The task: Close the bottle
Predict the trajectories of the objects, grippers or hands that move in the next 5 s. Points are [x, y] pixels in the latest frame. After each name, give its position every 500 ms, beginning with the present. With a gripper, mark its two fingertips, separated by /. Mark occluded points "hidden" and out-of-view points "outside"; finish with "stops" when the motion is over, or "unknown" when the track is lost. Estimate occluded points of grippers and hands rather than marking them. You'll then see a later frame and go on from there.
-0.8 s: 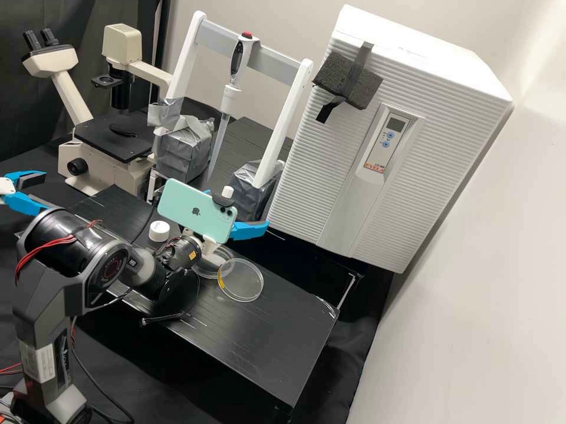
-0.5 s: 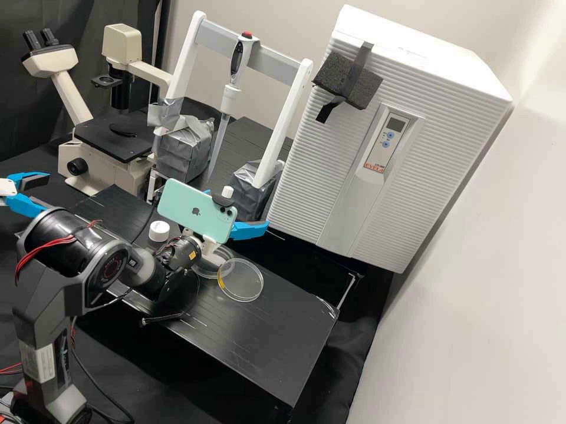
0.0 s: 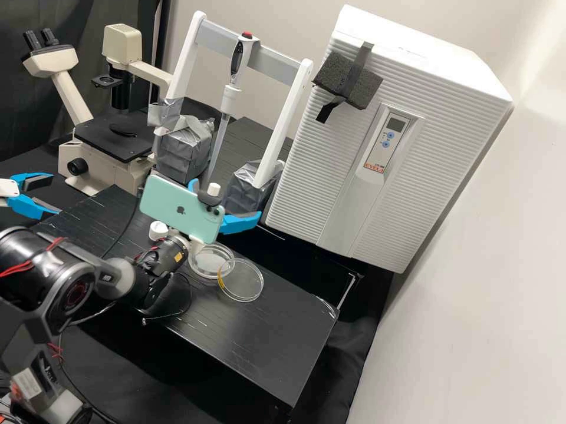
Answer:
robot's right gripper: [260, 219]/[190, 181] [222, 222]/[145, 193] [214, 239]/[137, 210] [209, 240]/[130, 213] [203, 237]/[124, 212] [202, 228]/[121, 205] [191, 226]/[109, 208] [197, 234]/[116, 215] [198, 234]/[117, 214] [172, 222]/[150, 216] [171, 222]/[149, 216]

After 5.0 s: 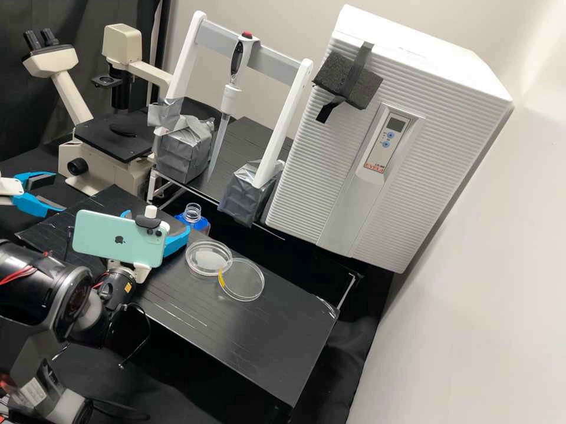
robot's right gripper: [171, 222]/[149, 216] [174, 221]/[153, 214] [174, 221]/[153, 215] [178, 222]/[156, 215] [180, 219]/[159, 213] [188, 191]/[167, 185] [197, 180]/[176, 174] [205, 187]/[185, 181] [207, 193]/[187, 187] [207, 193]/[187, 187] [205, 198]/[185, 193]

